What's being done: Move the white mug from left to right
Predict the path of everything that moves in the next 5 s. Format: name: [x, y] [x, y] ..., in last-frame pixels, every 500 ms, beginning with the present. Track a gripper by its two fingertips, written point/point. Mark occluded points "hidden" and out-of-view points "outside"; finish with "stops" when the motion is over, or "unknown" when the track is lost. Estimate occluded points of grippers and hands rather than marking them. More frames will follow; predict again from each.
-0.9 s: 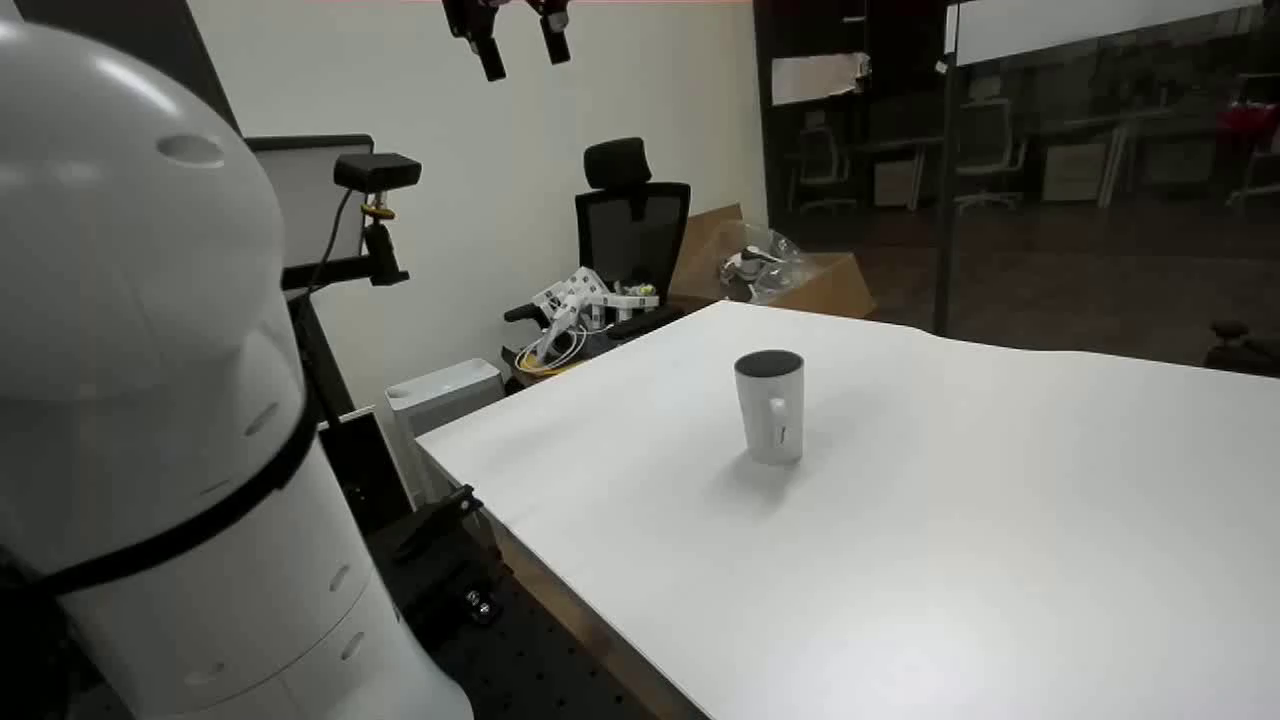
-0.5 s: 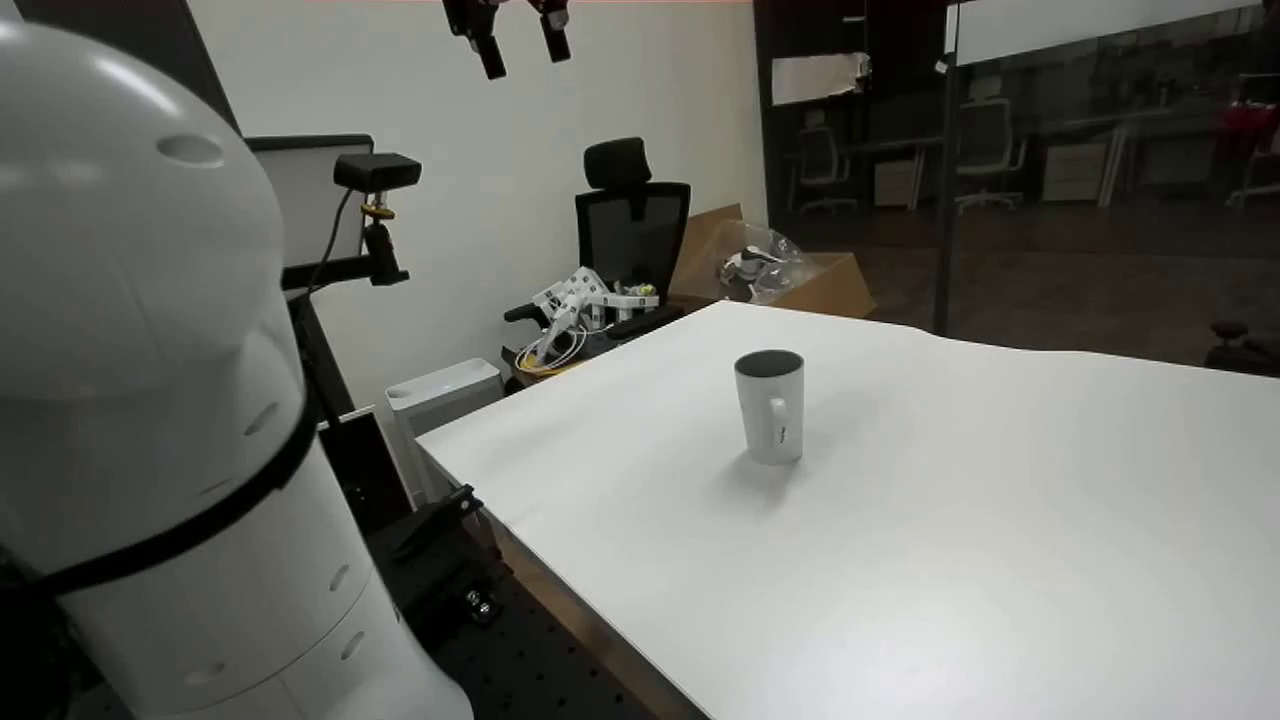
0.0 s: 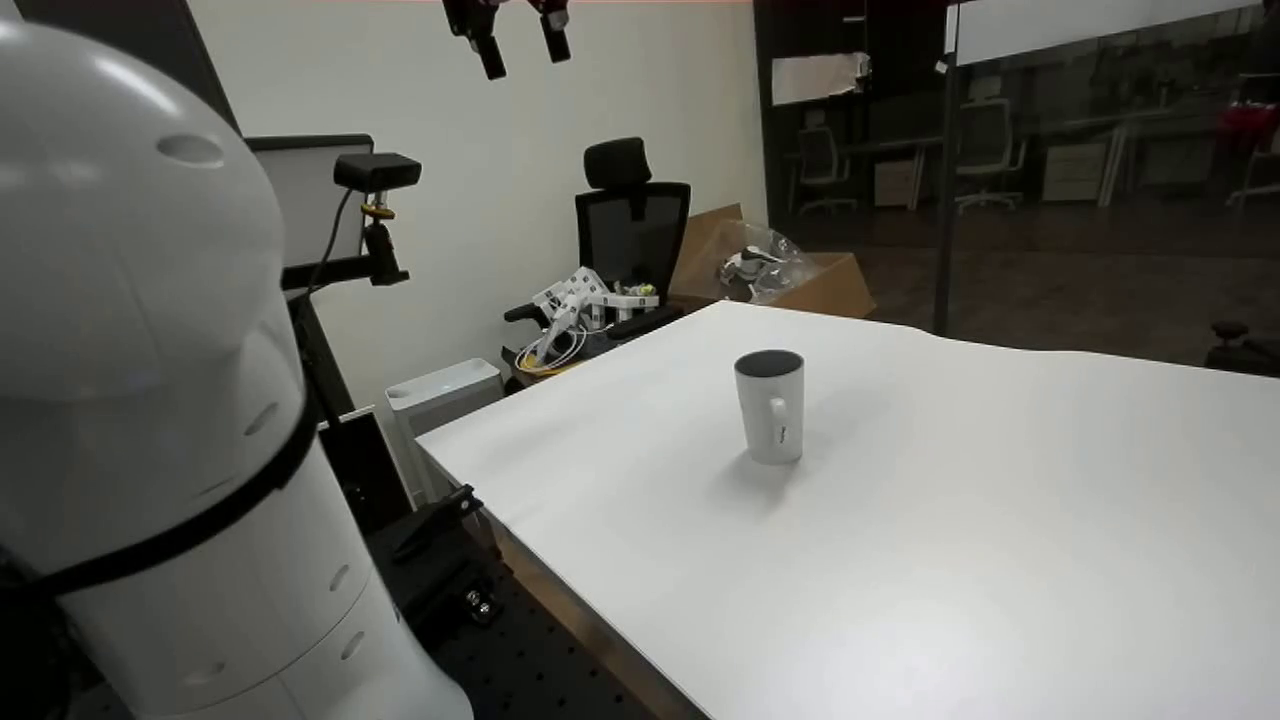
gripper: [562, 58]/[502, 74] [631, 87]/[571, 100] [726, 182]/[660, 180] [754, 172]/[692, 174] [847, 251]/[790, 243] [838, 276]/[780, 263] [807, 327]/[752, 306] [816, 339]/[761, 316] [844, 380]/[788, 355] [840, 390]/[786, 368] [817, 386]/[791, 376]

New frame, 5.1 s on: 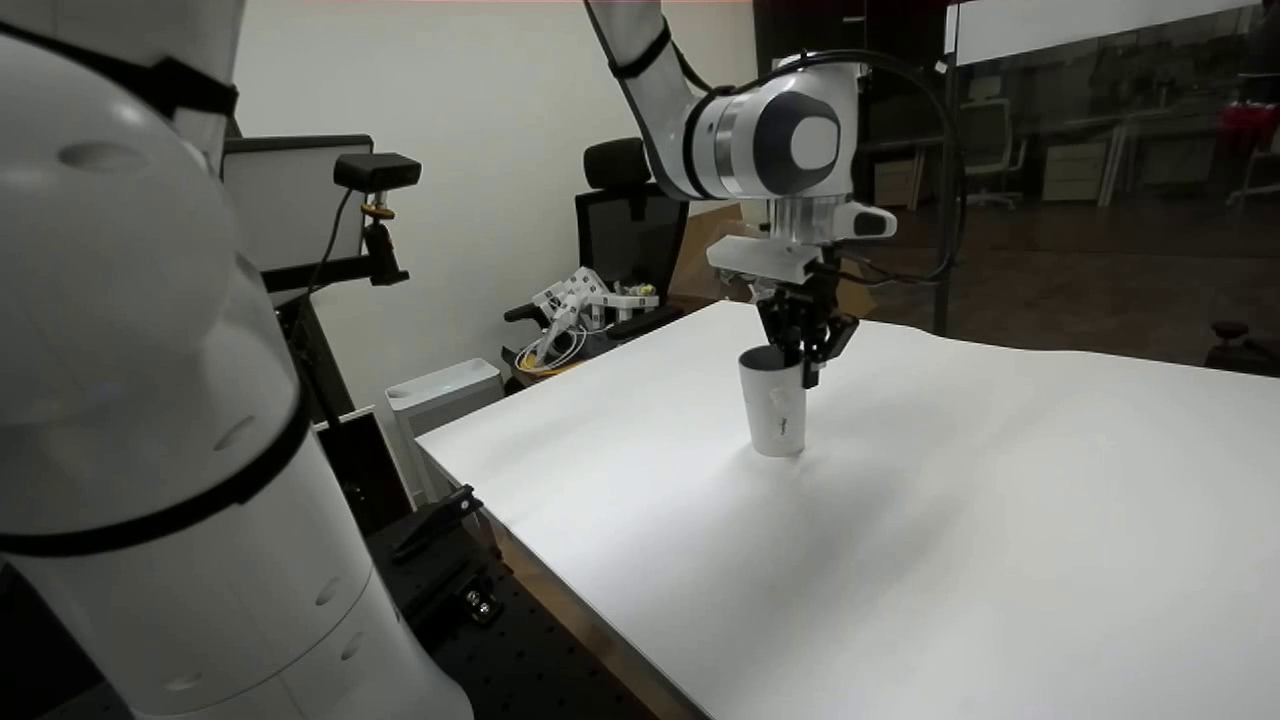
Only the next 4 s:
white mug: [774, 400] [771, 394] [774, 392] [828, 392] [888, 396] [912, 392] stops
gripper: [811, 384]/[793, 377] [797, 382]/[792, 380] [800, 381]/[795, 379] [856, 382]/[851, 380] [906, 386]/[903, 383] [927, 386]/[925, 382] [930, 388]/[927, 382] [943, 372]/[932, 346] [925, 321]/[909, 285]

